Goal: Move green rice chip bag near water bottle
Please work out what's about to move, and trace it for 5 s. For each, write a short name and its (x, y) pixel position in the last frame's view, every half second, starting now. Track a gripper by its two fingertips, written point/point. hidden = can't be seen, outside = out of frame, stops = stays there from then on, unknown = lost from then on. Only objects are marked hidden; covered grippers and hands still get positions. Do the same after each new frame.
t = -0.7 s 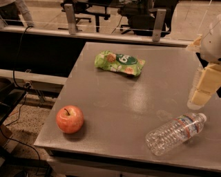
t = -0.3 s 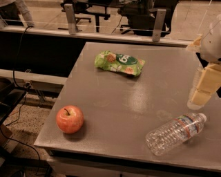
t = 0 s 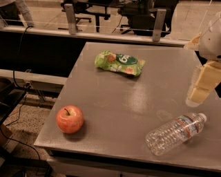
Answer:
green rice chip bag: (119, 64) (119, 64) (119, 64) (119, 64) (119, 64) (119, 64) (119, 64) (119, 64) (120, 63) (123, 63) (129, 63)
robot gripper: (192, 103)/(185, 47) (179, 94)/(174, 43) (166, 86)/(162, 40) (151, 77)/(149, 37) (138, 73)/(138, 36) (128, 74)/(130, 40) (124, 74)/(126, 42) (122, 73)/(124, 45) (122, 72)/(125, 51) (125, 70)/(128, 57) (131, 69)/(133, 60)

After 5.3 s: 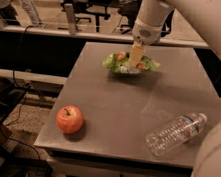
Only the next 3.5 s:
green rice chip bag: (131, 63) (135, 69) (141, 77) (144, 86) (146, 93) (146, 95) (146, 97) (146, 99)
robot gripper: (132, 70)/(134, 62) (134, 74)/(137, 66) (138, 83)/(141, 74) (144, 90)/(147, 81) (151, 93)/(153, 85) (149, 95)/(153, 80) (147, 97)/(152, 75) (146, 98)/(152, 72)

